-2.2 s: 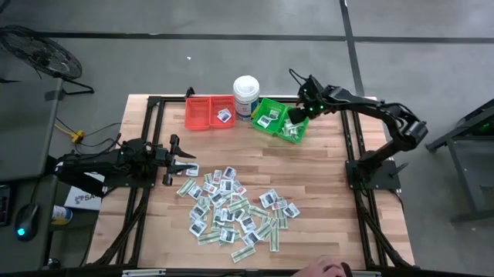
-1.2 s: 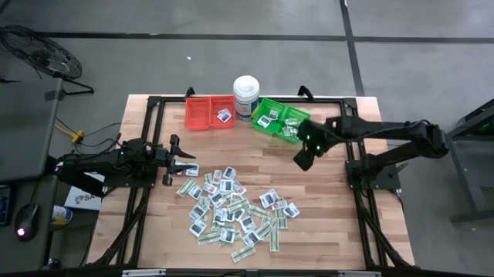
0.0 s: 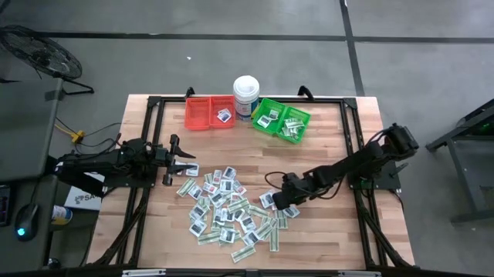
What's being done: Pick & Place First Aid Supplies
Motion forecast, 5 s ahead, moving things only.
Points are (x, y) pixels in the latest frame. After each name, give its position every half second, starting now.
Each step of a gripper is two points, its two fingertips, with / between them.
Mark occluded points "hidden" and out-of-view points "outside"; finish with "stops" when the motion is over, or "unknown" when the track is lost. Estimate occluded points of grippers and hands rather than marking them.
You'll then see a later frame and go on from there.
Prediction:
white packet with red label: (279, 204) (279, 204) (278, 204) (273, 194) (266, 176) (260, 159) (254, 143) (250, 132) (249, 133) stops
robot's left gripper: (196, 159)/(195, 167) (196, 159)/(195, 167) (196, 159)/(195, 167) (196, 159)/(195, 167) (196, 159)/(195, 167) (195, 154)/(194, 162) (196, 147)/(196, 155) (218, 137)/(219, 145) (242, 132)/(243, 139) (243, 132)/(244, 138) (245, 138)/(245, 138)
robot's right gripper: (279, 206)/(287, 203) (281, 206)/(286, 204) (283, 203)/(284, 203) (279, 199)/(279, 199) (277, 183)/(277, 183) (267, 160)/(267, 160) (260, 143)/(260, 143) (257, 129)/(257, 129) (257, 131)/(257, 131) stops

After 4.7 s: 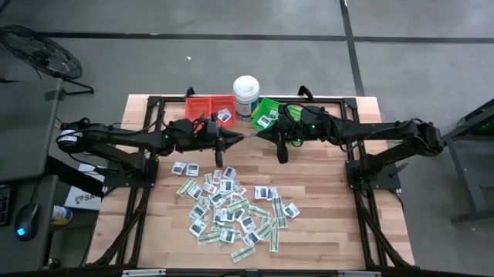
white packet with red label: (250, 135) (250, 136) (240, 127) (212, 109) (206, 109) (201, 109) (201, 113) stops
robot's left gripper: (244, 136)/(244, 137) (245, 138)/(245, 138) (238, 126)/(238, 126) (204, 109)/(204, 109) (198, 105)/(198, 105) (198, 109)/(198, 109) (200, 109)/(203, 111) (203, 106)/(204, 110) (204, 123)/(205, 128) (205, 131)/(205, 136) (205, 132)/(205, 137)
robot's right gripper: (257, 134)/(257, 134) (257, 136)/(257, 134) (271, 127)/(274, 118) (289, 119)/(294, 110) (288, 120)/(294, 110) (288, 120)/(294, 110) (289, 120)/(295, 111) (296, 149)/(301, 141) (293, 195)/(295, 186) (289, 208)/(292, 197) (290, 222)/(292, 211)

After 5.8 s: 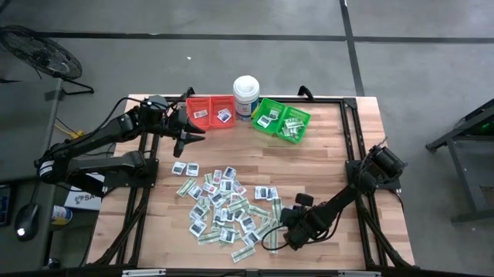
square white and navy packet: hidden hidden (276, 174) (273, 140) hidden hidden hidden (272, 122) stops
robot's left gripper: (205, 133)/(205, 138) (205, 134)/(205, 139) (206, 135)/(205, 141) (203, 134)/(202, 140) (190, 131)/(189, 138) (190, 128)/(189, 134) (190, 128)/(189, 134) (190, 128)/(189, 134) (189, 134)/(188, 140) (188, 143)/(186, 149) (185, 147)/(183, 153)
robot's right gripper: (289, 216)/(291, 211) (293, 212)/(293, 211) (282, 188)/(282, 188) (265, 144)/(265, 144) (274, 114)/(274, 114) (272, 112)/(272, 112) (270, 114)/(274, 113) (270, 113)/(275, 110) (272, 137)/(277, 132) (272, 172)/(278, 170) (273, 185)/(278, 185)

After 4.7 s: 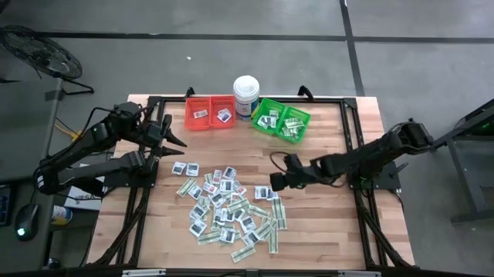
square white and navy packet: (262, 192) (262, 192) (262, 192) (260, 193) (258, 193) (256, 193) (255, 192) (253, 192) (252, 190) (252, 187) (257, 171)
square white and navy packet: (271, 194) hidden hidden hidden hidden hidden hidden hidden hidden (261, 195) (261, 195)
robot's left gripper: (187, 146)/(185, 152) (184, 148)/(182, 154) (192, 157)/(190, 163) (195, 163)/(194, 169) stops
robot's right gripper: (270, 181)/(276, 180) (273, 186)/(277, 185) (265, 193)/(270, 192) (265, 195)/(270, 194) (262, 196)/(267, 195) (261, 194)/(263, 194) (259, 194)/(263, 194) (257, 194)/(260, 194) (256, 195)/(256, 195) (255, 191)/(255, 191) (261, 177)/(261, 177)

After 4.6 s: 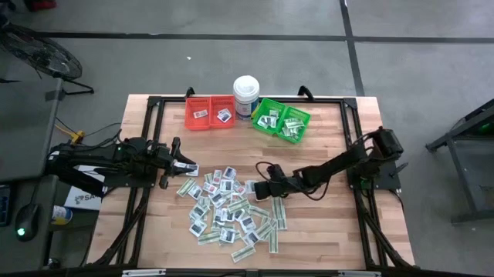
square white and navy packet: (252, 186) (258, 168) (266, 140) (276, 116) (275, 115) (274, 117) (269, 122) stops
robot's left gripper: (195, 165)/(194, 170) (195, 165)/(194, 170) (195, 164)/(194, 170) (196, 160)/(195, 165) (196, 153)/(196, 158) (195, 146)/(196, 152) (195, 146)/(196, 151) (196, 149)/(196, 155) (196, 155)/(196, 161) (196, 161)/(195, 167) (195, 166)/(193, 171)
robot's right gripper: (256, 190)/(256, 190) (263, 171)/(263, 171) (271, 140)/(271, 140) (282, 116)/(282, 116) (279, 116)/(279, 116) (276, 116)/(276, 116) (275, 116)/(278, 114) (276, 127)/(277, 123) (273, 170)/(272, 164) (270, 197)/(268, 191) (257, 204)/(255, 198)

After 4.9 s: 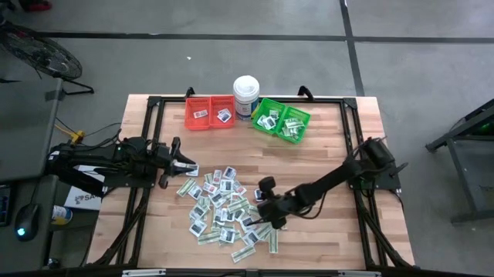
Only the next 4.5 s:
square white and navy packet: (261, 195) (261, 195) (261, 195) hidden hidden hidden hidden (245, 164) (242, 161) (241, 158)
robot's left gripper: (195, 165)/(194, 170) (195, 166)/(193, 172) (195, 166)/(193, 172) (195, 166)/(193, 172) (195, 166)/(193, 171) (195, 165)/(193, 171) (197, 158)/(196, 163) (206, 153)/(206, 157) (222, 155)/(223, 159) (233, 156)/(234, 161)
robot's right gripper: (258, 204)/(257, 199) (264, 201)/(263, 195) (268, 196)/(266, 190) (269, 196)/(267, 191) (271, 198)/(270, 193) (270, 194)/(270, 194) (262, 179)/(262, 179) (246, 165)/(246, 165) (242, 160)/(242, 160) (243, 159)/(243, 159)

